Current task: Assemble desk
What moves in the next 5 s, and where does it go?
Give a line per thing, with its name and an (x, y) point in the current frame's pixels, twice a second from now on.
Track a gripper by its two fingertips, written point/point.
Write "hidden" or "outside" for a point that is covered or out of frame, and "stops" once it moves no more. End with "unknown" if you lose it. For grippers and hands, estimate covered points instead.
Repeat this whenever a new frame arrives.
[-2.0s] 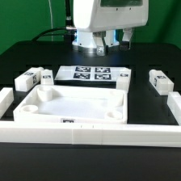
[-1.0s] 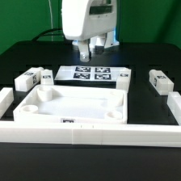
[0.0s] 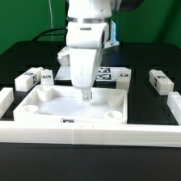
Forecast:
white square tabletop: (76, 105) (76, 105) (75, 105) (74, 106) (87, 107) (90, 107) (117, 109) (121, 108) stops
gripper: (87, 98)/(91, 88) (85, 104)/(89, 92) (87, 99)/(87, 97) (87, 98)/(87, 97) (95, 99)/(95, 98) (101, 100)/(101, 99) (120, 100)/(120, 99) (126, 100)/(125, 99) (129, 104)/(127, 95) (129, 89)/(130, 79) (136, 76)/(141, 69)

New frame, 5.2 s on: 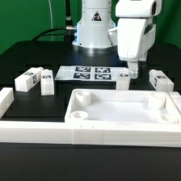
white table leg with tags: (161, 82) (161, 82) (161, 82) (161, 82) (161, 82) (161, 82) (161, 82) hidden hidden hidden (163, 76)
gripper: (135, 77)/(141, 69) (135, 74)/(153, 68) (166, 74)/outside (159, 72)/outside (155, 71)/outside (155, 73)/(179, 70) (150, 76)/(175, 73) (152, 85)/(176, 81) (151, 85)/(173, 82) (158, 84)/(168, 82) (159, 76)/(170, 75)

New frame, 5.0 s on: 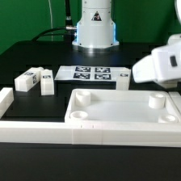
white table leg with tags: (163, 76) (160, 51) (162, 45) (164, 41) (166, 35) (168, 40) (172, 51) (172, 59) (169, 68) (166, 74) (167, 77)
gripper: (159, 76)/(170, 75) (157, 50)/(169, 48) (158, 44)/(171, 42) (160, 33)/(174, 31) (163, 25)/(177, 24) (163, 24)/(178, 23) (165, 46)/outside (168, 50)/outside (164, 56)/(179, 55) (151, 67)/(168, 65) (159, 67)/(175, 64)

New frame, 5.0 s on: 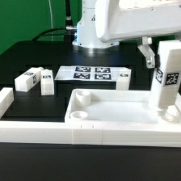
white table leg with tags: (167, 77) (177, 80) (179, 84) (179, 86) (178, 86) (176, 87) (176, 90) (177, 91) (176, 91) stops
gripper: (159, 67)/(175, 64) (169, 68)/outside (173, 72)/outside (173, 74)/outside (169, 73)/outside (169, 75)/outside (169, 79)/outside (171, 80)/outside (167, 80)/outside (160, 75)/outside (162, 54)/outside

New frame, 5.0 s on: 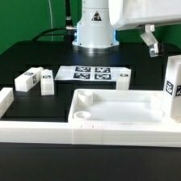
gripper: (162, 54)/outside (162, 62)/outside (160, 68)/outside (161, 69)/outside (159, 71)/outside (159, 78)/outside (167, 76)/outside (167, 76)/outside (166, 74)/outside (171, 73)/outside (174, 72)/outside

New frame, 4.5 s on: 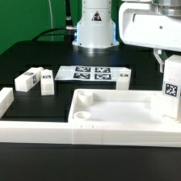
gripper: (171, 73)/outside (174, 72)/outside (172, 71)/outside (164, 69)/outside (162, 73)/outside (160, 78)/outside (164, 77)/outside (168, 76)/outside (168, 72)/outside (170, 71)/outside (168, 70)/outside

